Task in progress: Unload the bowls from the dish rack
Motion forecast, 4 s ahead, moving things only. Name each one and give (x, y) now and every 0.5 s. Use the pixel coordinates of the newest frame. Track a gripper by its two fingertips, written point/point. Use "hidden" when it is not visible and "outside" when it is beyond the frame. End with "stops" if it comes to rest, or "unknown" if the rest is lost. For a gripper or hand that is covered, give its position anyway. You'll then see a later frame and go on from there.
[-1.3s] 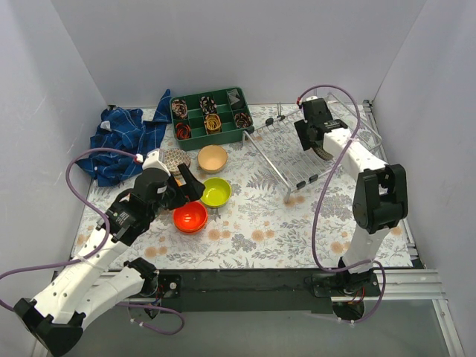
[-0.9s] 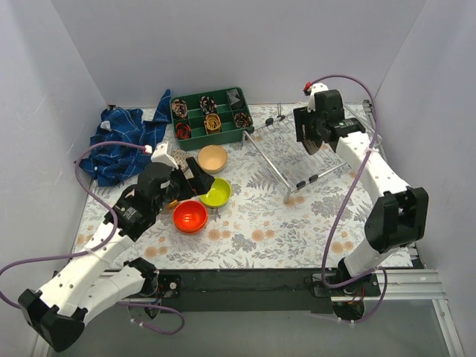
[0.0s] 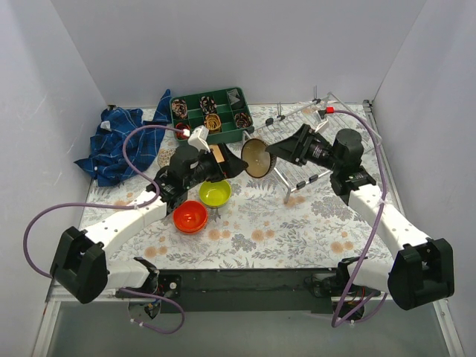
dark bowl with tan interior: (258, 158) (247, 163) (228, 162) (212, 153) stops
robot's left gripper: (228, 168)/(248, 164) (246, 170)/(247, 169) (217, 168)/(219, 168) (197, 159)/(199, 158) (197, 159)/(206, 156) (185, 148)/(210, 141) (148, 160)/(175, 150) (125, 199)/(148, 188) (122, 218)/(144, 205)
robot's right gripper: (266, 147)/(272, 150) (264, 157)/(269, 161) (271, 161)/(285, 163) (286, 173)/(307, 173) (291, 177)/(313, 177) (306, 171)/(332, 171) (343, 174)/(375, 177) (361, 201)/(395, 202) (361, 209)/(394, 209)

